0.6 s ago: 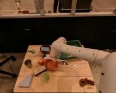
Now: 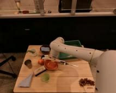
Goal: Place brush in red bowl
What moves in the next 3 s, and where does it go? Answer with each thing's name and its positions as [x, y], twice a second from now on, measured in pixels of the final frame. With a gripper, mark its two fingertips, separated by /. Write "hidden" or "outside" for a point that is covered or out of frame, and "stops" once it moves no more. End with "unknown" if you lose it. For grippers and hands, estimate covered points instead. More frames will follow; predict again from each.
white dish brush: [52, 59] [52, 60] [52, 60] [52, 60] [52, 61] [52, 61] [53, 62]
robot's right gripper: [52, 60]/[52, 60] [52, 61]/[52, 60] [52, 61]/[52, 61] [51, 61]/[51, 61] [51, 62]/[51, 61] [51, 64]/[52, 59] [51, 67]/[52, 57]

